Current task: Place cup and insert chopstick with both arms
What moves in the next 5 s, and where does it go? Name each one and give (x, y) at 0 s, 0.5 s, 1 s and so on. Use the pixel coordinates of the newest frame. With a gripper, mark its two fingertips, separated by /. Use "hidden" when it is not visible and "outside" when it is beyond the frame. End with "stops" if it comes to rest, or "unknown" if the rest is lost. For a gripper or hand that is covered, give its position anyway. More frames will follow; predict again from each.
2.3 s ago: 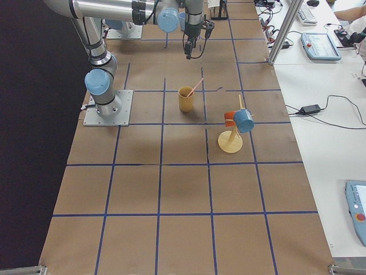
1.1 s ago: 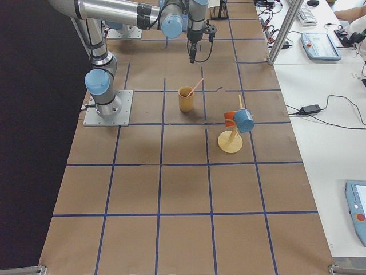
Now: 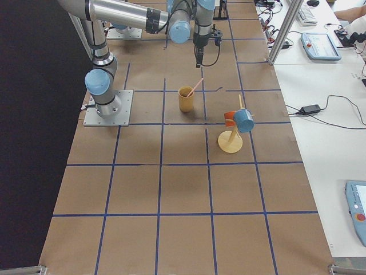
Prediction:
pink chopstick: (193, 91) (193, 91) (193, 91) (193, 91) (193, 91) (193, 91) (192, 91) (191, 93) (190, 92) (195, 83) (202, 70)
robot's left gripper: (193, 2)/(193, 9) (189, 4)/(189, 10) (185, 9)/(185, 15) (184, 14)/(184, 18) (186, 15)/(186, 16) (194, 18)/(195, 18) (198, 36)/(198, 36) (199, 48)/(199, 48) (199, 49)/(199, 49) (201, 40)/(203, 46) (201, 13)/(202, 21)
robot's right gripper: (198, 56)/(198, 67) (194, 63)/(196, 75) (193, 71)/(195, 82) (194, 74)/(196, 86) (195, 77)/(198, 89) (196, 78)/(199, 89) (196, 81)/(198, 88) (196, 83)/(197, 87) (196, 84)/(196, 85) (197, 81)/(198, 82) (208, 63)/(208, 65)

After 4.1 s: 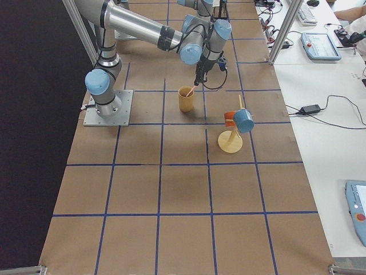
pink chopstick: (190, 92) (197, 79) (204, 66) (207, 52) (208, 41) (207, 39) (205, 41) (205, 45) (204, 48) stops
robot's left gripper: (199, 48)/(200, 49) (202, 34)/(205, 41) (199, 5)/(200, 12) outside outside stops
robot's right gripper: (196, 84)/(196, 85) (199, 78)/(200, 79) (210, 58)/(210, 59) (212, 40)/(212, 41) (214, 29)/(214, 30) (213, 28)/(212, 29) (209, 29)/(208, 30) (207, 32)/(207, 33) (208, 34)/(207, 36) (211, 32)/(209, 41) (207, 35)/(207, 43)

